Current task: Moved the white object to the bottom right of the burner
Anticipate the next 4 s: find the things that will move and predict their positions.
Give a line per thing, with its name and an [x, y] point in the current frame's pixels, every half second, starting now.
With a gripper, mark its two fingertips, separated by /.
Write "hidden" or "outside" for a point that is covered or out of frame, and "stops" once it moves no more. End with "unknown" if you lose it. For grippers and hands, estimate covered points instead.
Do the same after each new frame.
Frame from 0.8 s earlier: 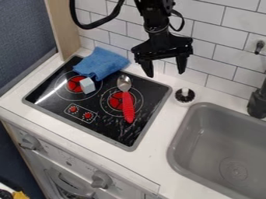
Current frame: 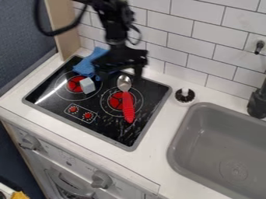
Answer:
white cube: [87, 86] [87, 86] [87, 86] [87, 86] [83, 91] [99, 79] [118, 87] [123, 113] [126, 128]
black robot gripper: [106, 84]/[137, 81] [88, 88]/[114, 78] [79, 90]/[104, 81] [80, 96]/[99, 85] [77, 100]/[92, 92] [92, 88]/[109, 81] [111, 97]/[130, 90] [115, 123]/[135, 116] [118, 138]/[138, 131]

